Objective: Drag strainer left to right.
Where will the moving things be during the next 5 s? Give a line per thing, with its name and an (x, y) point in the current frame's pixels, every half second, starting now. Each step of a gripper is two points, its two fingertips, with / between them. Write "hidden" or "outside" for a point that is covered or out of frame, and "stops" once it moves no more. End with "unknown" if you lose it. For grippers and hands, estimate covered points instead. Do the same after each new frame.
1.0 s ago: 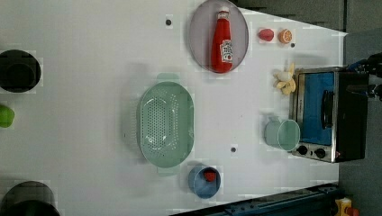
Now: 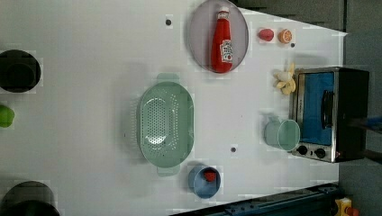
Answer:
green oval strainer: (166, 124) (166, 124) (166, 124) (166, 124) (166, 124) (166, 124) (168, 124) (179, 120) (199, 114) (213, 115) (225, 113)
black robot gripper: (347, 124)/(362, 153) (245, 119)/(258, 151) (177, 115)/(188, 148) (160, 112)/(168, 142) (156, 106)/(161, 135) (163, 102)/(167, 130) (170, 102)/(173, 130) (186, 104)/(188, 131) (205, 97)/(207, 124) (216, 100)/(219, 124) (231, 95)/(234, 120)

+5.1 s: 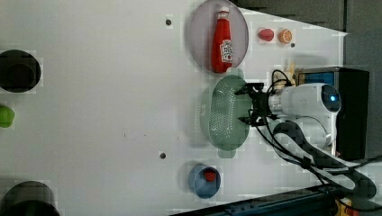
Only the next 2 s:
green oval strainer: (228, 112) (244, 112) (251, 114) (255, 116) (256, 116)
black robot gripper: (235, 93)/(238, 118) (252, 93)/(253, 117) (255, 98)/(256, 122) (263, 98)/(269, 122) (269, 97)/(276, 121)

